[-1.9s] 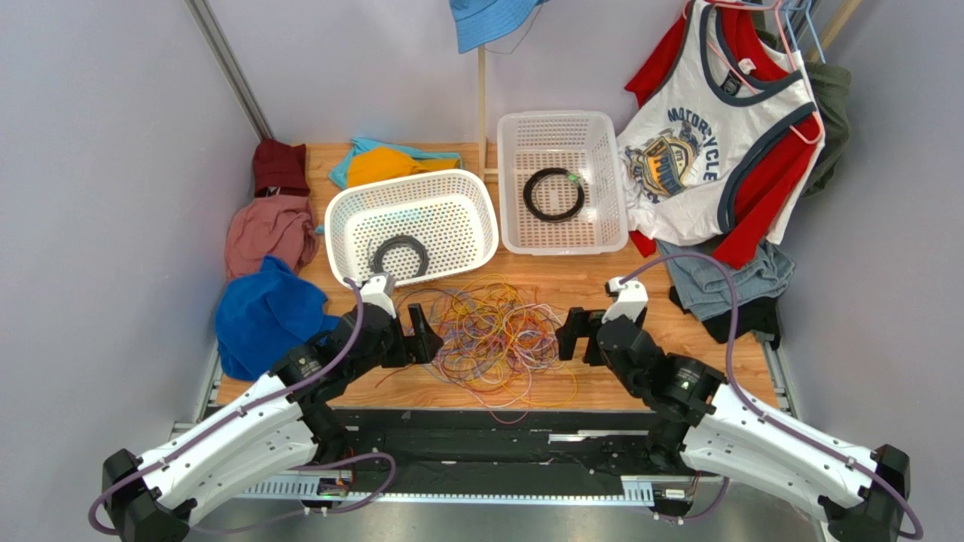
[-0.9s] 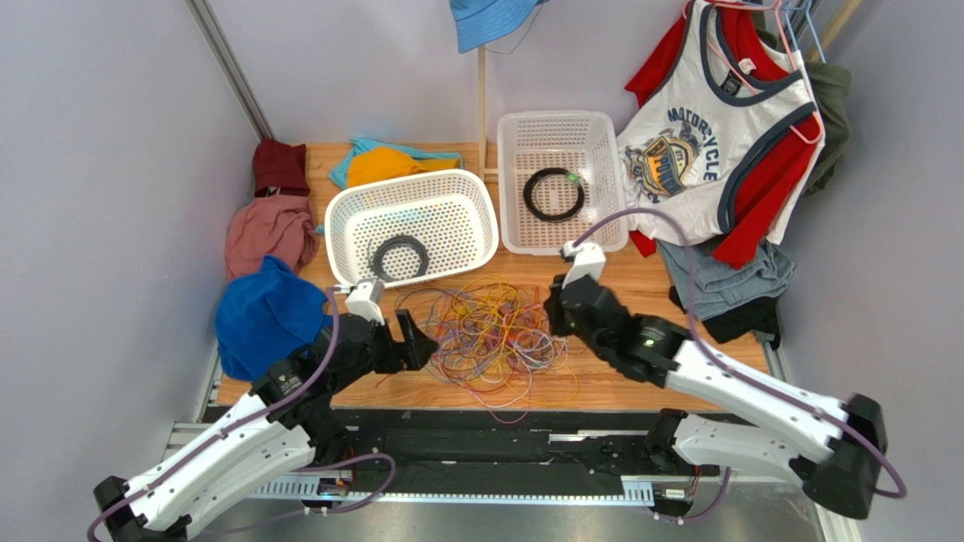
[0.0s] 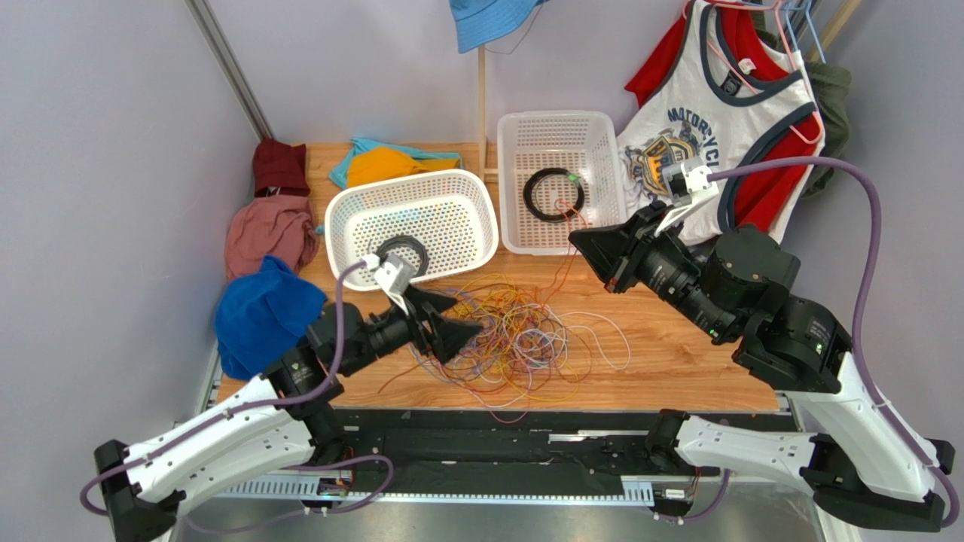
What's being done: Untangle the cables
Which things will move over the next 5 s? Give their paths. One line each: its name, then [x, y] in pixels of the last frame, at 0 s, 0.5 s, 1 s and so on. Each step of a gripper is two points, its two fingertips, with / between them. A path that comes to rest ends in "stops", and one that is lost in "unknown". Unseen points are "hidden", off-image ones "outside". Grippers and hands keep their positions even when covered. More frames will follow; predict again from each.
red cable: [557, 271] [554, 269] [567, 273] [510, 260] [469, 242] [447, 226] [434, 220] [437, 232] [444, 242] stops
robot's left gripper: [457, 301]/[483, 325] [499, 309]/[524, 344] [538, 311]/[538, 312] [445, 216]/[445, 216] [416, 207]/[416, 207] [411, 165]/[411, 165] [380, 151]/[380, 151] [379, 177]/[405, 168] [370, 186]/[410, 172] [411, 304]/[445, 300] [415, 326]/[449, 324]
robot's right gripper: [575, 232]/[575, 232] [576, 229]/[576, 229] [586, 242]/[586, 242] [608, 266]/[608, 266] [544, 271]/[544, 271] [497, 188]/[497, 188] [456, 145]/[456, 145] [445, 188]/[471, 186] [474, 206]/[504, 204] [506, 329]/[532, 320] [506, 342]/[531, 334]

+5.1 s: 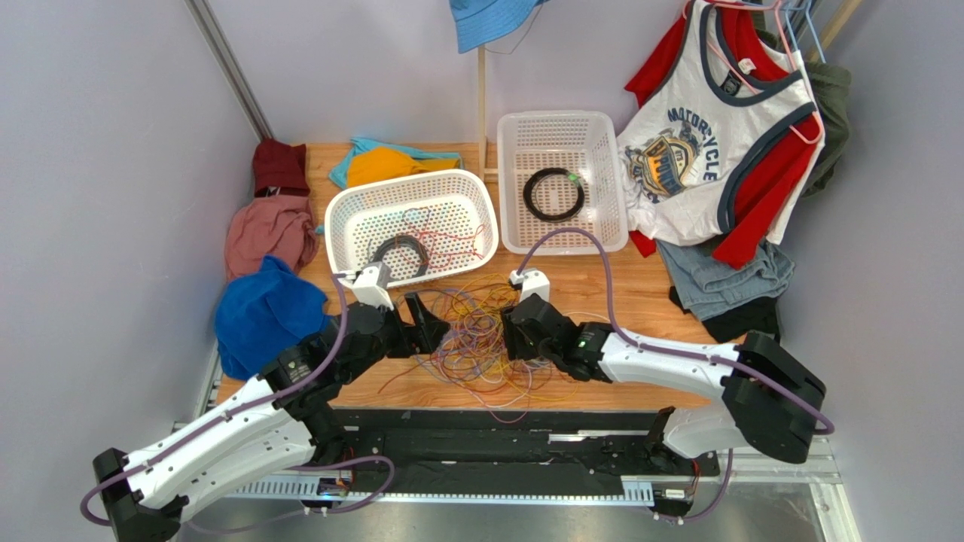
yellow cable: [482, 319] [503, 301] [576, 254] [555, 281] [545, 300] [542, 313] [531, 320] [483, 308] [489, 312] [489, 310] [511, 291]
yellow cable: [476, 337] [482, 331] [519, 321] [515, 329] [512, 335] [512, 340] [505, 346] [482, 347] [479, 352] stops
yellow cable: [485, 334] [485, 334] [509, 328] [509, 328] [509, 328] [509, 328] [506, 330] [485, 340] stops
robot's left gripper: [414, 326]/[447, 324] [399, 321]/[431, 318] [412, 312]/[446, 314] [439, 294]/[467, 306] [476, 275]/[500, 294] [509, 262]/[531, 282] [515, 274]/[515, 274] [464, 238]/[464, 238] [473, 247]/[473, 247] [475, 249]/[475, 249] [447, 246]/[474, 261]
robot's right gripper: [505, 339]/[522, 334] [534, 264]/[534, 264] [610, 231]/[610, 231] [592, 249]/[592, 249] [572, 274]/[572, 274] [565, 285]/[565, 285] [571, 297]/[587, 283] [572, 314]/[593, 299] [536, 299]/[555, 282] [513, 291]/[531, 277] [554, 255]/[554, 255]

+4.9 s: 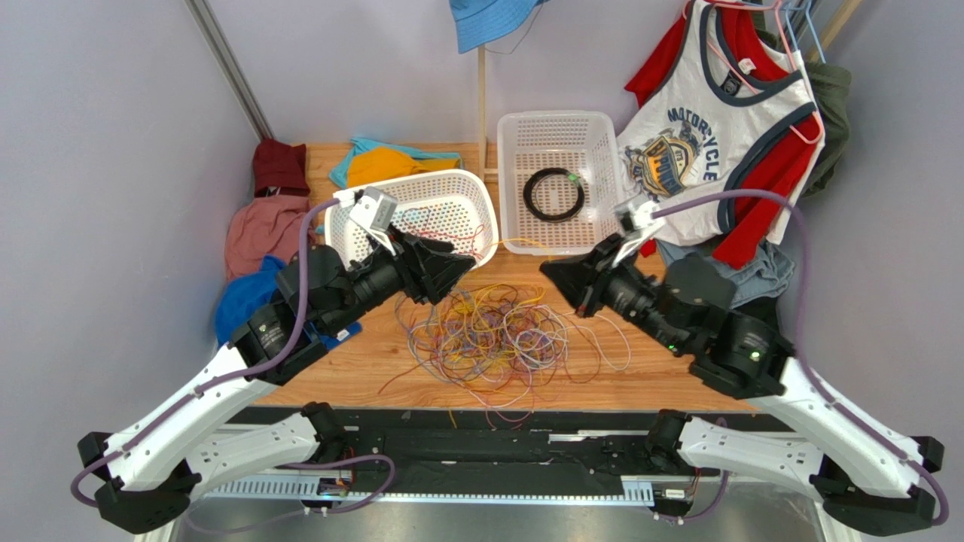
yellow cable: [500, 298] [604, 227] [570, 189] [589, 213] [585, 217] [604, 233] [543, 198] [480, 284] [508, 306] [512, 309] [527, 287]
yellow cable: [476, 352] [458, 385] stops
yellow cable: [485, 340] [482, 361] stops
robot's left gripper: [453, 245]/[474, 258] [427, 296]/[463, 303] [438, 321]/[471, 329] [474, 287]/[502, 307] [523, 263]/[554, 295] [532, 250]/[532, 250] [476, 185]/[476, 185] [491, 210]/[491, 210] [522, 233]/[522, 233] [526, 232]/[526, 232] [497, 244]/[517, 259]
robot's right gripper: [545, 263]/[545, 263] [658, 201]/[658, 201] [618, 145]/[618, 145] [639, 163]/[639, 163] [639, 187]/[639, 187] [645, 217]/[645, 217] [620, 271]/[620, 271] [572, 289]/[574, 288] [545, 303]/[569, 284] [526, 298]/[549, 280] [543, 271]/[543, 271]

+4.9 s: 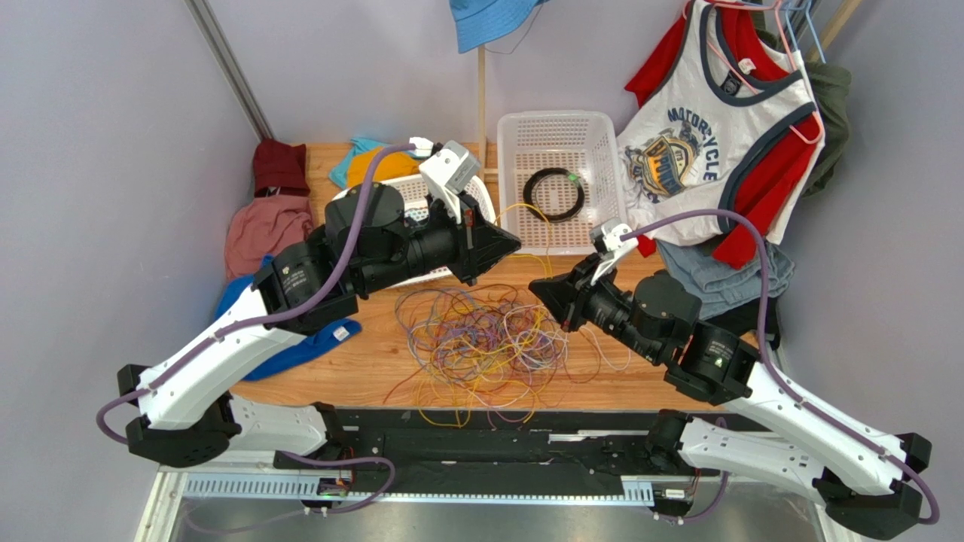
yellow cable: [515, 309] [563, 219] [560, 139] [557, 139] [556, 183] [557, 197] stops
yellow cable: [458, 385] [458, 385] [458, 385] [458, 385] [458, 385] [458, 385] [458, 385] [458, 385] [461, 328] [496, 276] [485, 294]
yellow cable: [482, 361] [482, 361] [482, 361] [482, 361] [482, 361] [482, 361] [482, 361] [482, 361] [479, 342] [479, 332] [479, 342]
robot's left gripper: [520, 242]/[520, 242] [423, 284]/[465, 296] [420, 332]/[456, 336] [426, 342]/[461, 345] [425, 341]/[460, 345] [427, 330]/[463, 334] [443, 346]/[473, 352] [464, 387]/[483, 394] [465, 330]/[465, 330] [465, 284]/[465, 284] [471, 291]/[471, 291]
robot's right gripper: [532, 282]/[532, 282] [598, 181]/[598, 181] [615, 62]/[615, 62] [591, 63]/[591, 63] [566, 152]/[597, 159] [557, 189]/[593, 199] [514, 338]/[544, 330] [527, 345]/[556, 338] [530, 343]/[558, 336] [523, 341]/[545, 328] [532, 320]/[550, 301]

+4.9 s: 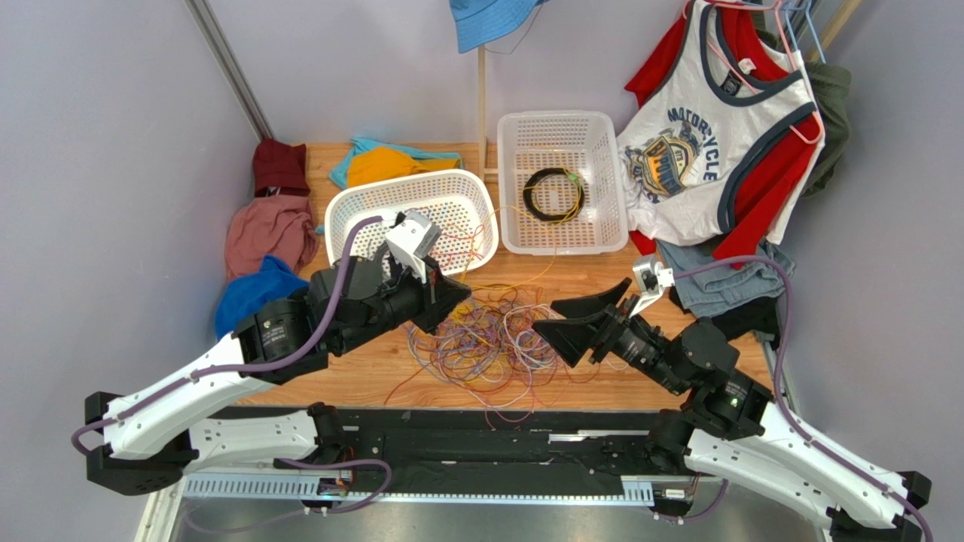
yellow cable: [485, 292] [485, 306] [485, 312] [552, 225] [594, 152] [583, 158] [561, 186] [554, 194] stops
robot's left gripper: [470, 290]/[470, 290] [483, 308]/[483, 308] [487, 317]/[487, 317] [432, 305]/[472, 323] [417, 328]/[455, 340] [427, 350]/[462, 360] [429, 355]/[463, 364] [424, 350]/[459, 358] [422, 349]/[457, 355] [421, 360]/[455, 363] [420, 358]/[452, 362]
robot's right gripper: [534, 322]/[552, 304] [495, 297]/[515, 279] [480, 270]/[489, 264] [536, 199]/[536, 199] [627, 79]/[627, 79] [592, 105]/[592, 105] [560, 126]/[566, 127] [550, 160]/[583, 168] [501, 326]/[527, 319] [497, 363]/[520, 351] [514, 345]/[514, 345]

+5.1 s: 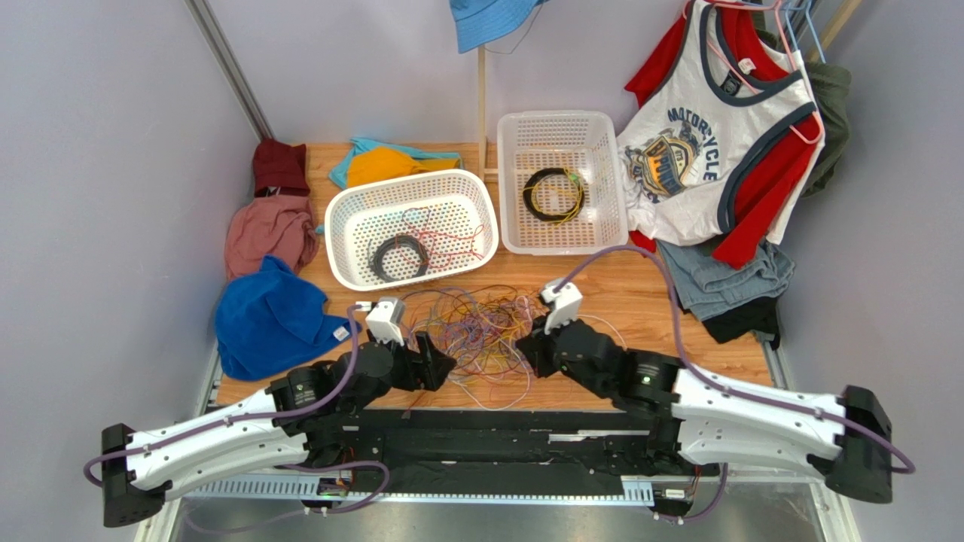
yellow cable: [488, 340] [510, 350] [517, 352] [518, 351] [510, 304] [495, 275] [491, 297] [518, 182] [531, 122] [545, 109] [554, 185]
tangle of multicoloured cables: [494, 337] [506, 350] stops
robot's left gripper: [422, 356]/[454, 360] [471, 324]/[504, 337] [504, 319]/[538, 336] [525, 331]/[541, 336] [503, 289]/[503, 289] [451, 241]/[451, 241] [459, 257]/[459, 257] [410, 272]/[451, 286] [402, 333]/[435, 339] [406, 346]/[439, 351] [409, 351]/[442, 357]
robot's right gripper: [519, 341]/[519, 341] [554, 356]/[554, 356] [553, 359]/[553, 359] [550, 360]/[550, 360] [549, 359]/[568, 350] [553, 334]/[575, 323] [518, 296]/[545, 281] [558, 152]/[558, 152] [580, 70]/[580, 70] [578, 70]/[578, 70] [566, 151]/[570, 151]

